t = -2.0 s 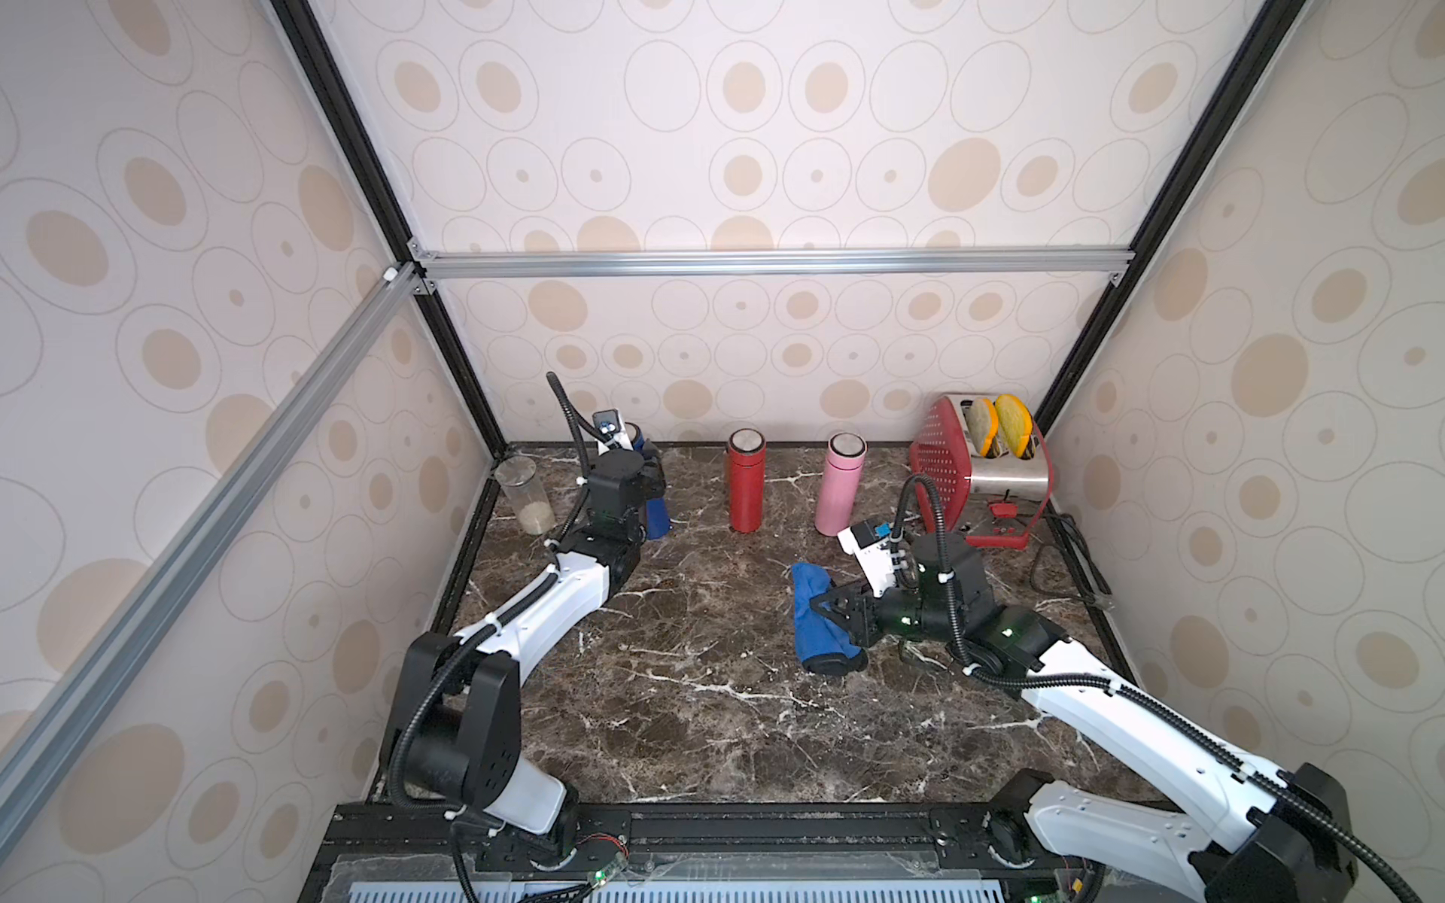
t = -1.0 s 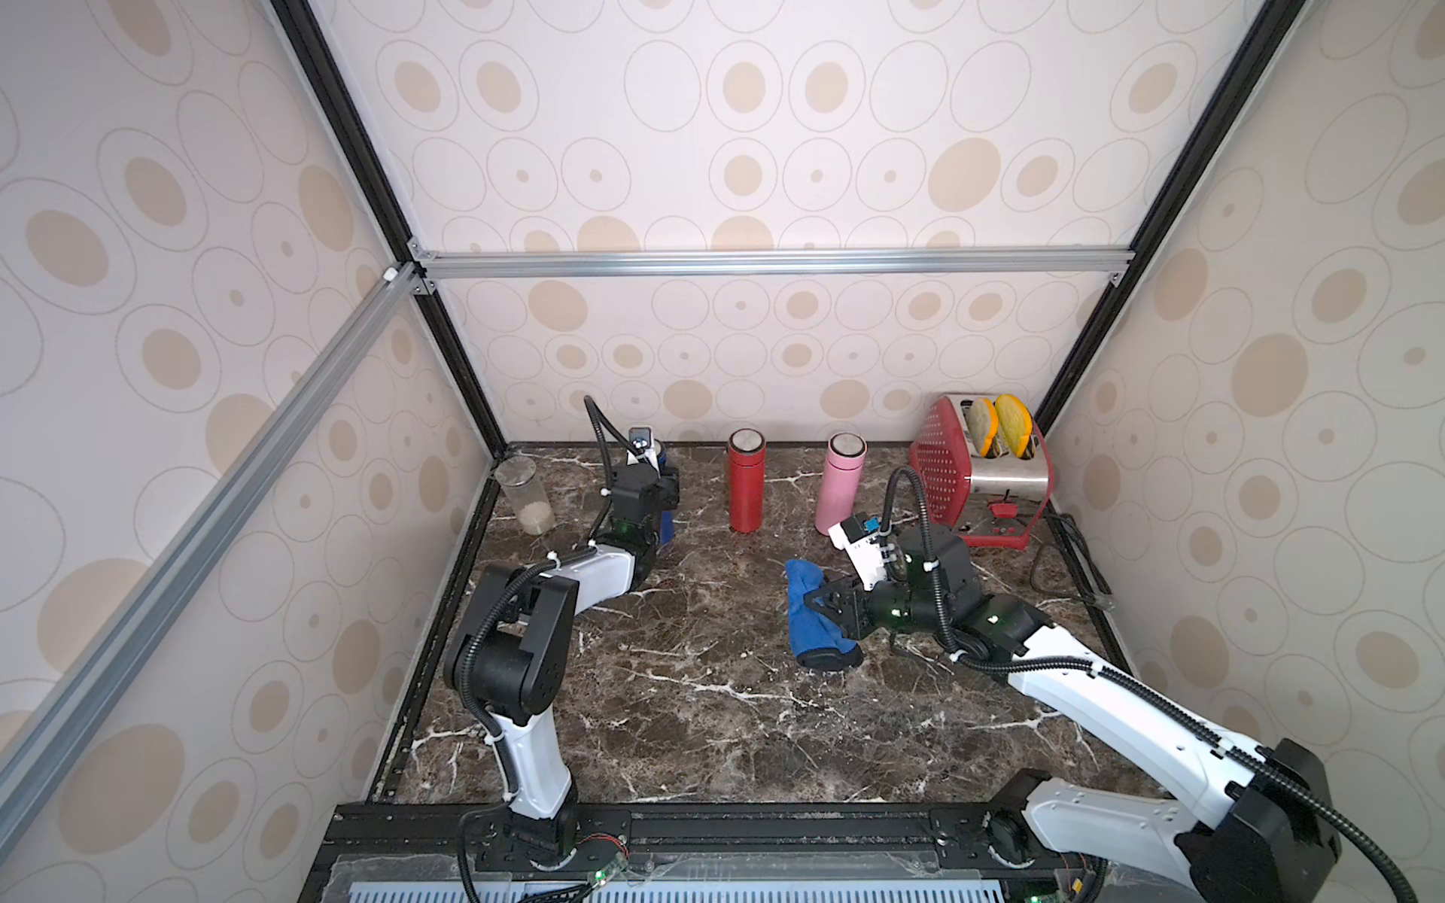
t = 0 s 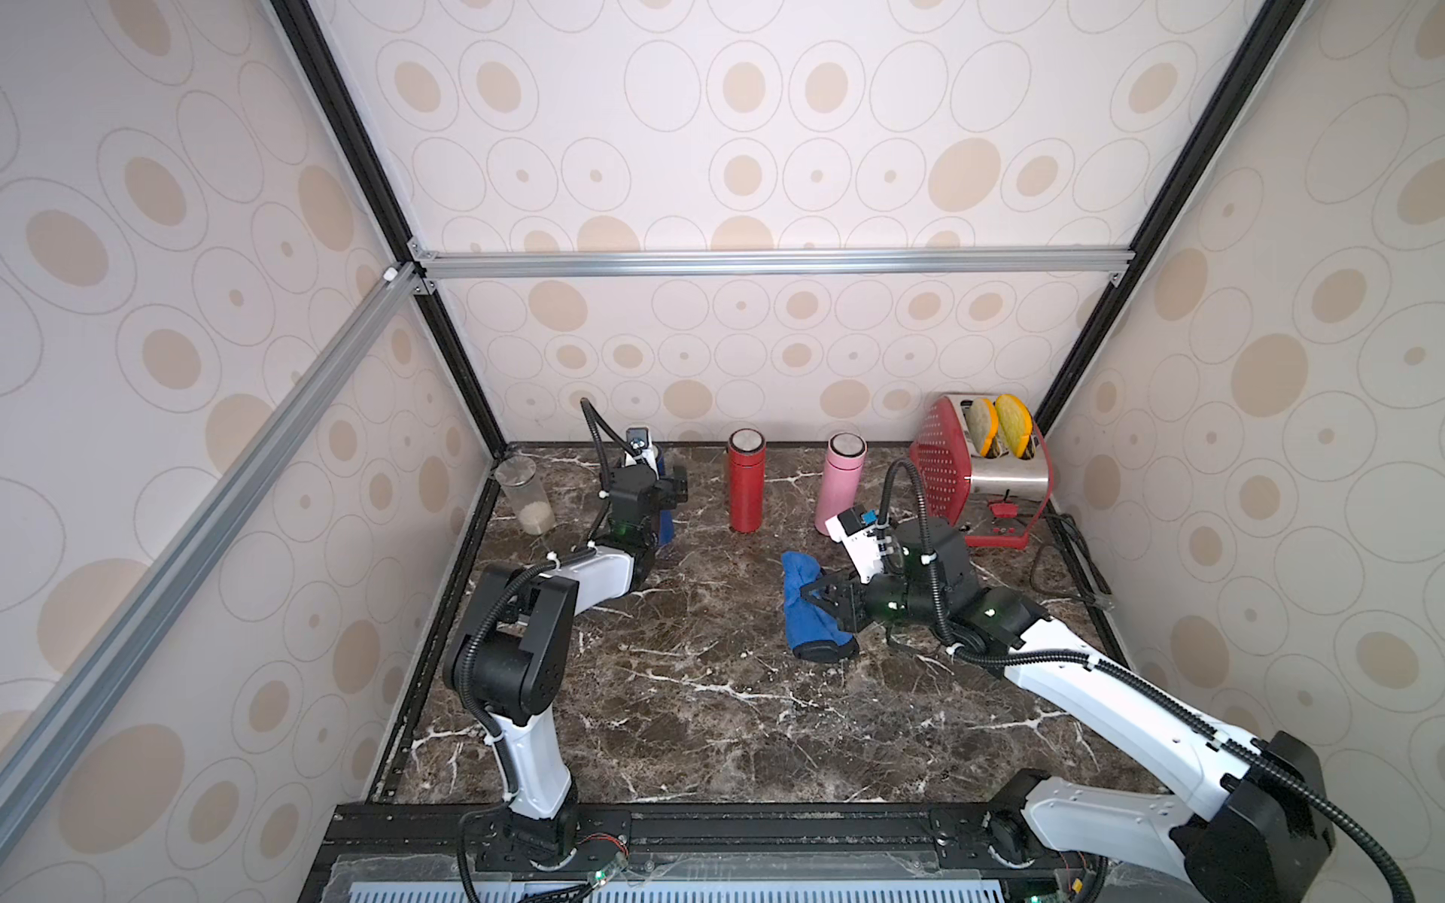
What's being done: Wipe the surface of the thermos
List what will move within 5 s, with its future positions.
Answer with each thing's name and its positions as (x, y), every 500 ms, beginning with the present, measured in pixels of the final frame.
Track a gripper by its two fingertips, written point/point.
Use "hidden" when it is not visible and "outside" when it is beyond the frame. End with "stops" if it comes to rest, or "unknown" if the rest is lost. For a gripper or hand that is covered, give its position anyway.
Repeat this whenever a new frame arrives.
red thermos: (745, 481) (745, 481) (745, 481) (745, 481) (745, 481) (743, 484) (734, 515) (749, 564) (758, 580) stops
blue cloth: (815, 607) (815, 607) (820, 614) (826, 614) (831, 616) (833, 616) (830, 611) (811, 574) (795, 564) (798, 584) (802, 600)
left gripper: (634, 467)/(682, 467) (630, 461)/(675, 461) (650, 372)/(693, 370) (727, 429)/(765, 424) (729, 450)/(775, 450) (729, 461)/(766, 464) (717, 490)/(752, 492) (729, 556)/(754, 536) (743, 579)/(769, 557) (753, 589)/(781, 568) (757, 589)/(778, 566)
right gripper: (802, 587)/(806, 596) (802, 587)/(806, 596) (806, 591)/(811, 600) (813, 594)/(817, 603) (818, 595)/(822, 604) (820, 596)/(824, 605) (818, 591)/(822, 600) (803, 557)/(807, 566) (793, 551)/(796, 562) (792, 576)/(794, 587) (792, 591)/(795, 602)

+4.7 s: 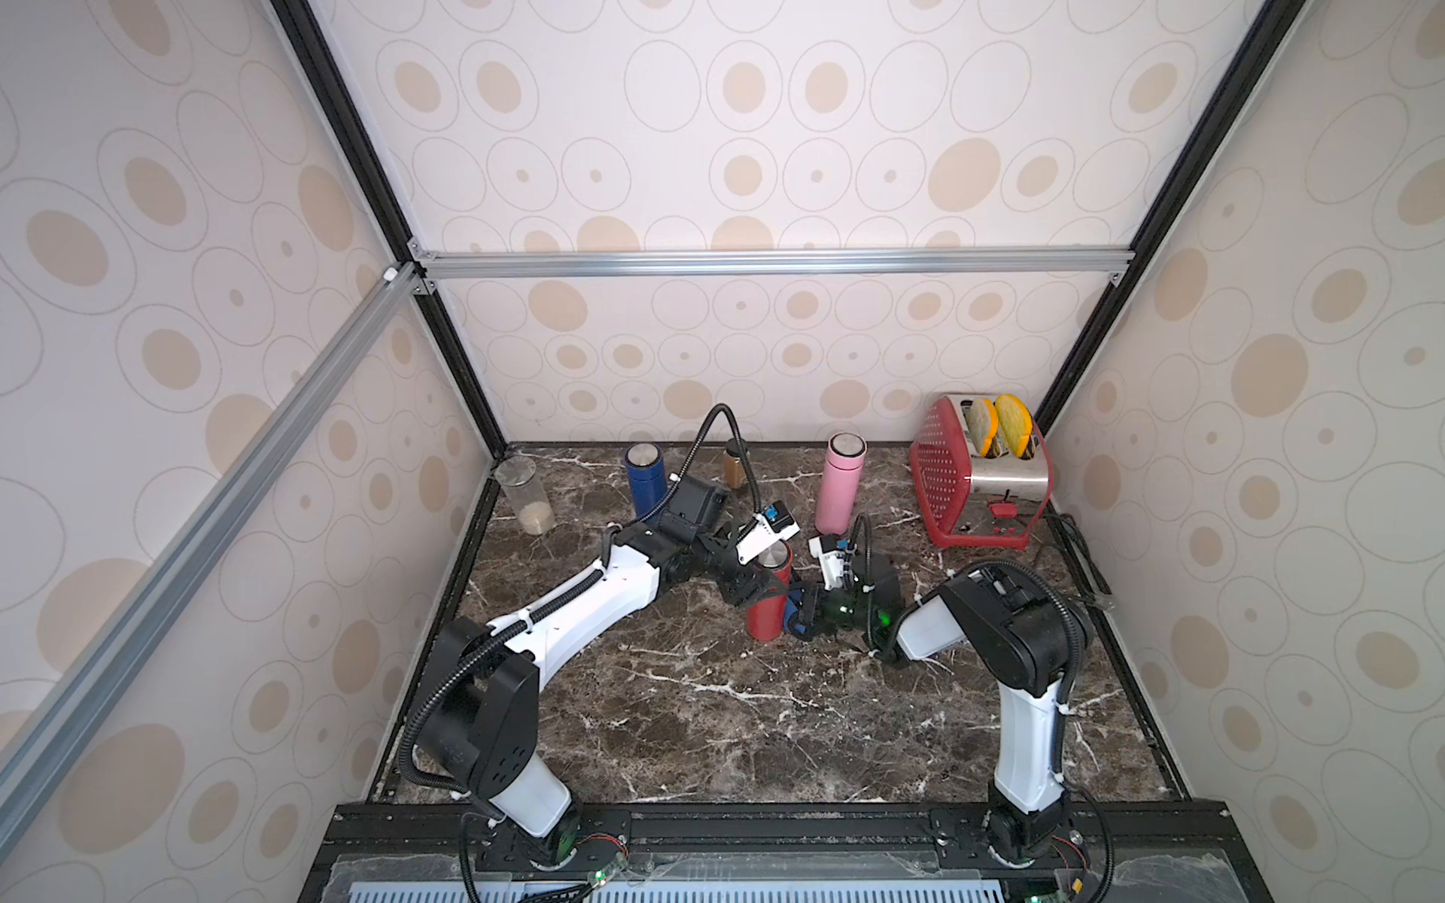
red thermos: (768, 589) (763, 587) (758, 585) (746, 581) (742, 577) (742, 570) (747, 576) stops
blue cloth: (806, 603) (799, 597) (792, 592) (784, 590) (780, 580) (783, 629) (792, 657) (788, 630) (772, 594) (763, 610) (746, 605)
left gripper: (756, 589)/(783, 569) (758, 589)/(773, 564) (758, 589)/(762, 559) (754, 583)/(748, 554) (751, 579)/(742, 550) (753, 568)/(742, 541) (753, 564)/(754, 535) stops
right gripper: (795, 596)/(797, 607) (790, 587)/(792, 598) (785, 578)/(787, 590) (776, 576)/(778, 588) (773, 567)/(775, 578) (768, 610)/(772, 620) (779, 639)/(784, 648) (779, 619)/(785, 627) (765, 588)/(772, 594) (758, 604)/(766, 610) (739, 600)/(748, 603)

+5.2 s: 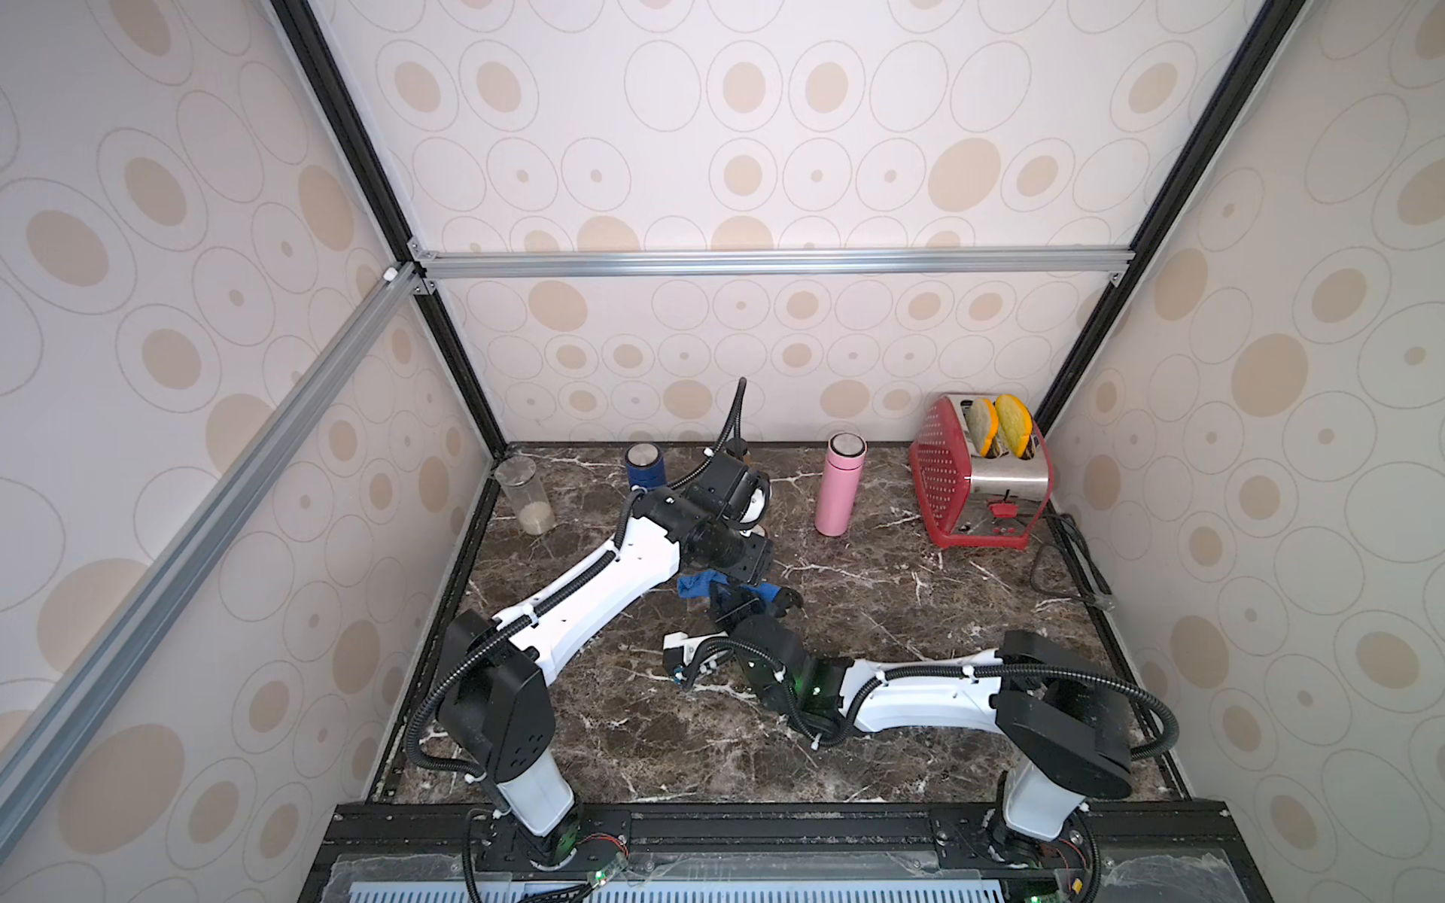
red thermos: (745, 585) (745, 585) (745, 587) (747, 585) (753, 583) (742, 586) (760, 597) (772, 615) (782, 629) stops
blue cloth: (736, 594) (722, 628) (725, 592) (723, 601) (744, 622) (816, 619) (852, 622) (825, 602) (802, 593) (826, 642) (822, 613)
left gripper: (747, 573)/(763, 544) (747, 576)/(765, 546) (749, 576)/(767, 546) (752, 574)/(770, 544) (756, 573)/(774, 546) (739, 583)/(761, 556) (746, 596)/(772, 573) (756, 616)/(784, 593) (764, 631)/(794, 609) stops
right gripper: (727, 589)/(736, 591) (725, 621)/(734, 625) (721, 589)/(730, 591) (716, 594)/(725, 597) (737, 614)/(746, 616) (805, 616)/(814, 619) (846, 608)/(849, 619) (824, 588)/(826, 600) (802, 581)/(804, 592) (815, 626)/(817, 637) (812, 604)/(814, 615)

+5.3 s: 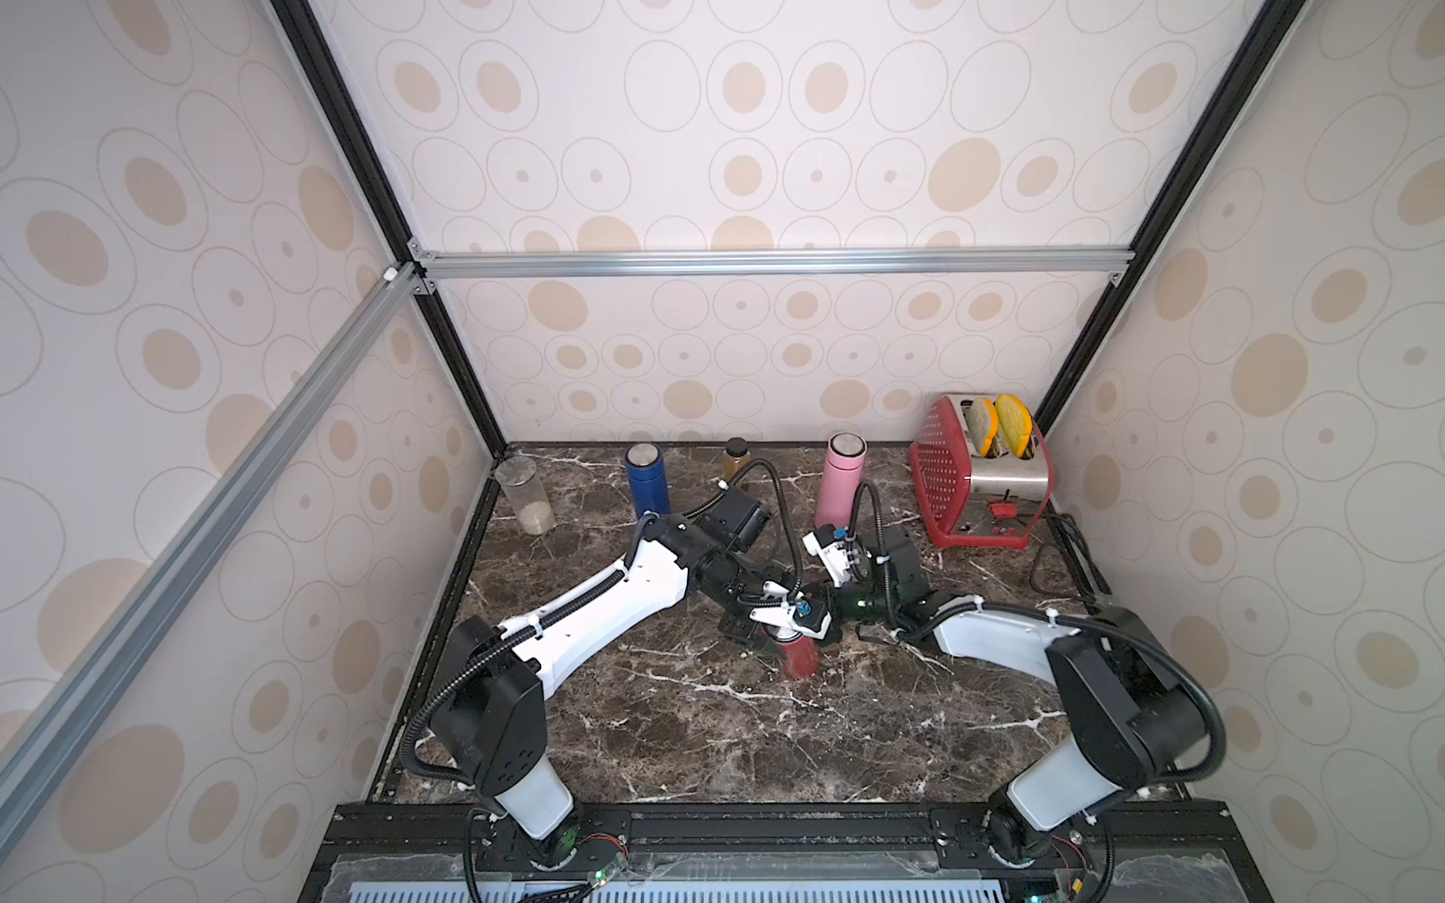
blue cloth: (820, 598) (820, 605) (818, 612) (841, 656) (844, 656) (848, 662) (848, 666) (844, 670) (845, 675) (848, 676) (844, 660)
left gripper: (772, 632)/(804, 607) (773, 634)/(805, 612) (776, 633)/(806, 610) (783, 638)/(809, 611) (792, 638)/(812, 609) (800, 644)/(816, 613) (801, 648)/(815, 615) (799, 652)/(808, 619) (805, 651)/(800, 619) (811, 641)/(797, 614) (810, 637)/(796, 611)
right gripper: (811, 591)/(813, 603) (811, 598)/(813, 609) (812, 599)/(814, 610) (826, 642)/(829, 652) (828, 636)/(833, 647) (831, 642)/(835, 653) (830, 645)/(834, 656) (826, 650)/(831, 659) (827, 654)/(832, 663) (831, 656)/(836, 665) (830, 641)/(835, 650)

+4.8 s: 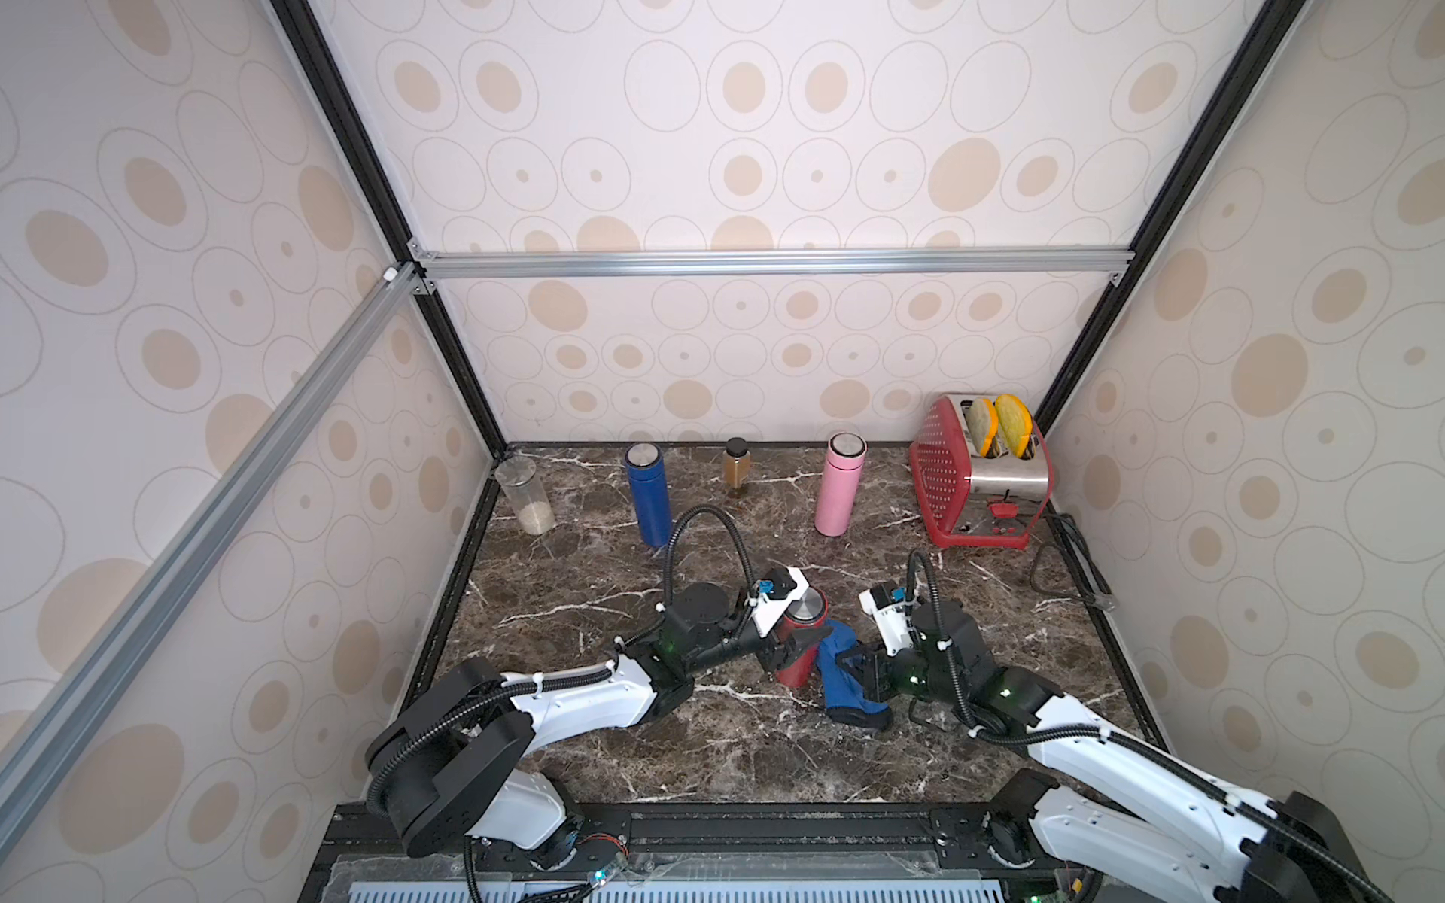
red thermos: (799, 637) (796, 635) (796, 635) (799, 637) (799, 638) (794, 639) (765, 603) (729, 600) (689, 590) (667, 583) (658, 582)
blue cloth: (851, 675) (833, 638) (820, 615) (808, 603) (807, 599) (821, 613) (856, 646) (831, 618) (786, 570) (764, 567) (778, 563)
left gripper: (813, 634)/(797, 610) (805, 641)/(794, 613) (802, 644)/(792, 615) (802, 646)/(792, 616) (800, 646)/(792, 616) (796, 649)/(789, 618) (772, 593)/(742, 578) (677, 574)/(662, 563) (624, 573)/(611, 566) (604, 571)/(593, 565) (594, 572)/(583, 567)
right gripper: (835, 655)/(840, 664) (822, 621)/(827, 630) (812, 601)/(816, 611) (804, 591)/(806, 603) (803, 589)/(805, 600) (813, 597)/(817, 607) (849, 628)/(853, 637) (828, 602)/(830, 611) (786, 556)/(788, 565) (767, 553)/(769, 562) (781, 554)/(783, 563)

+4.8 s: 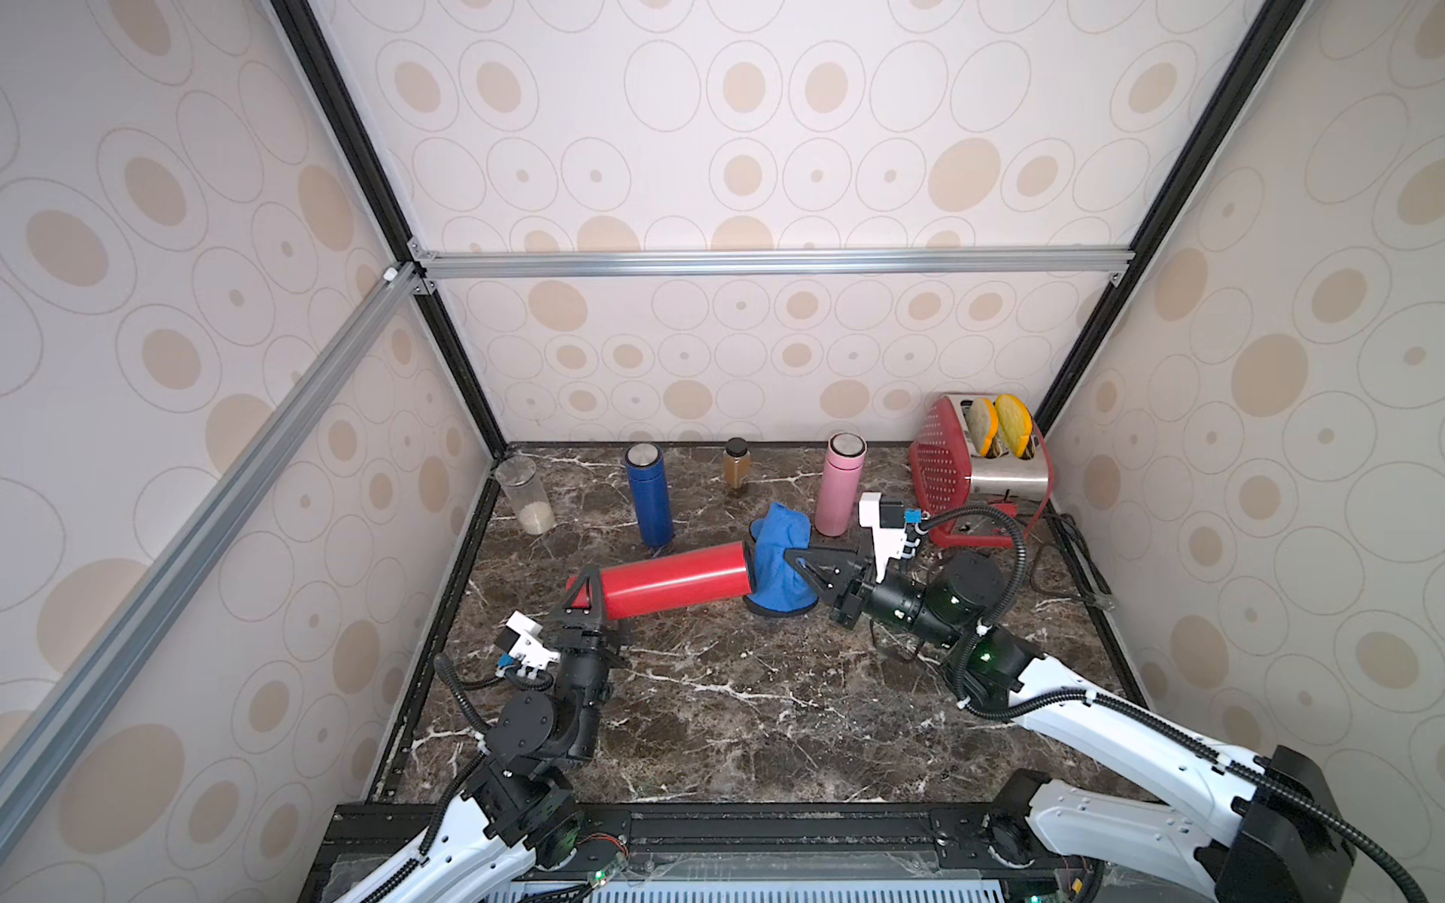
blue cloth: (781, 560) (772, 567) (762, 571) stops
right gripper: (783, 551)/(786, 560) (776, 558)/(779, 567) (760, 562)/(762, 571) stops

